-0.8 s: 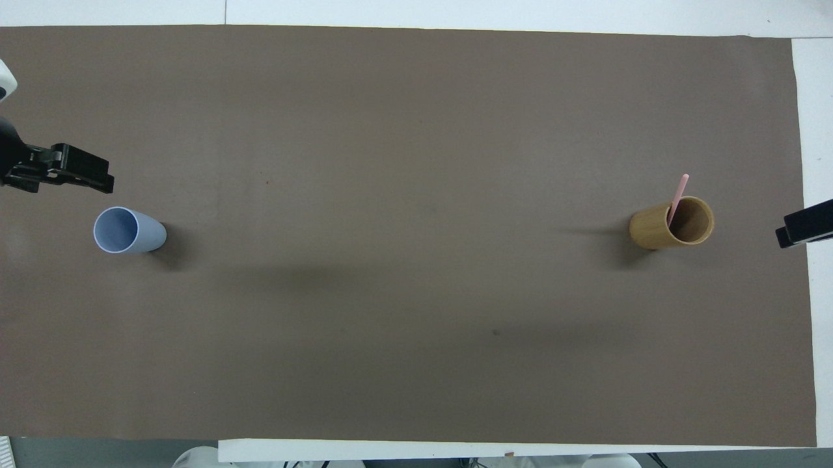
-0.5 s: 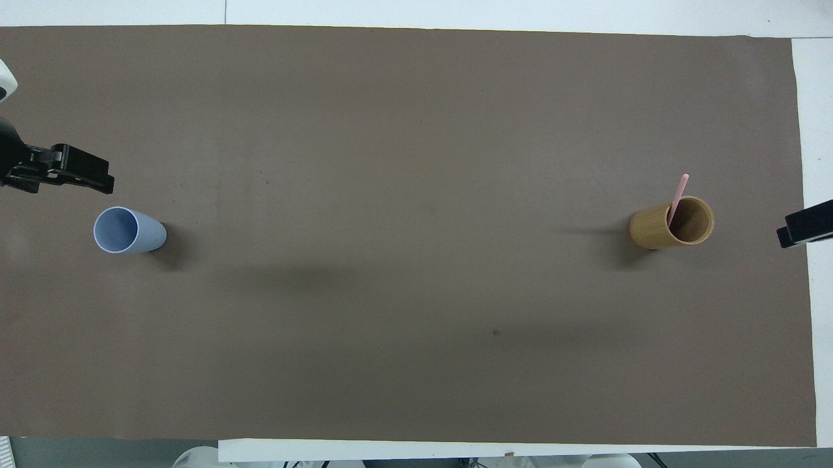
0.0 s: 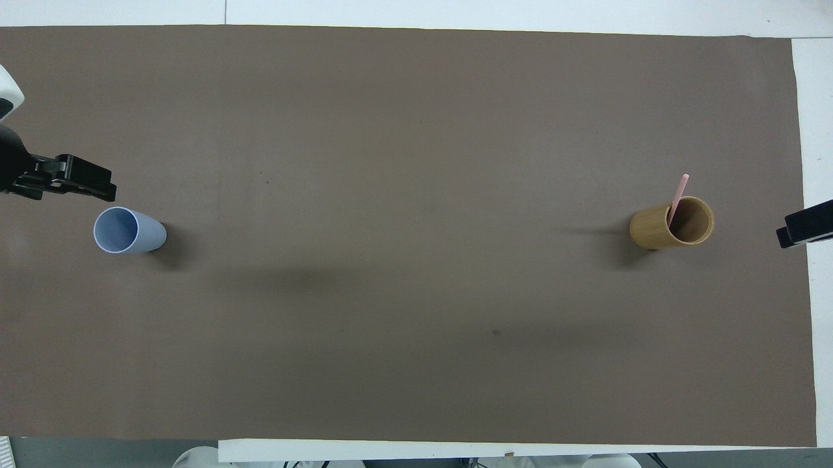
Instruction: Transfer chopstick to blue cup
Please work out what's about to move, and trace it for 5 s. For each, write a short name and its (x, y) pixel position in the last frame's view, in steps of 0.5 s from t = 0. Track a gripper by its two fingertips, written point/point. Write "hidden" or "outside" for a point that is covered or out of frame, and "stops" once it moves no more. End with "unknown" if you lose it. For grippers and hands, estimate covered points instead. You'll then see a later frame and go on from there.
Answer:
blue cup: (129, 230) (129, 230) (129, 230) (129, 230) (124, 221) (158, 206) (327, 237) (379, 253) (422, 269) stops
pink chopstick: (673, 209) (673, 209) (673, 209) (673, 209) (673, 209) (673, 209) (673, 209) (673, 209) (673, 209) (679, 201) (704, 191)
robot's left gripper: (108, 192)/(40, 191) (117, 198)/(58, 203) (99, 216)/(46, 220) (111, 230)/(63, 233) (104, 233)/(93, 233) (120, 204)/(118, 204) (316, 246)/(313, 246) (401, 275)/(399, 275) (402, 273)/(401, 274) (422, 271)/(387, 282) (407, 244)/(355, 265)
robot's right gripper: outside/(786, 238) outside/(783, 238) outside/(766, 219) (812, 194)/(743, 209) (767, 196)/(712, 219) (722, 171)/(676, 195) (702, 181)/(668, 203) (691, 184)/(667, 199) (680, 184)/(663, 196) (676, 187)/(672, 190) (701, 172)/(697, 175)

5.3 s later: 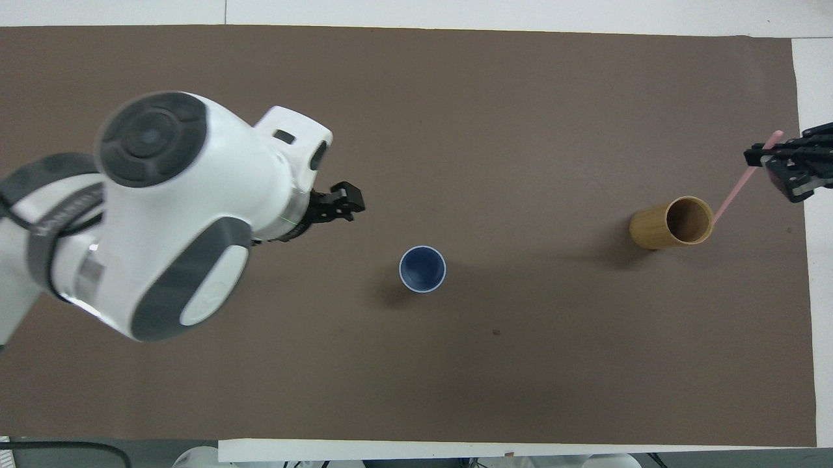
pink chopstick: (741, 183) (667, 176) (505, 202) (427, 218) (419, 229) (414, 247) (408, 264) (401, 256) stops
robot's left gripper: (299, 200)/(239, 218) (115, 170)/(46, 172) (73, 162)/outside (68, 164)/outside (37, 170)/outside (57, 165)/outside (45, 166)/outside (45, 166)/outside (42, 167)/outside stops
robot's right gripper: (776, 143)/(771, 147) (661, 140)/(654, 143) (506, 171)/(498, 173) (426, 193)/(420, 194) (424, 208)/(418, 210) (427, 208)/(421, 210) (481, 180)/(427, 188) (722, 165)/(641, 162) outside/(800, 208) outside/(778, 222) outside/(777, 224)

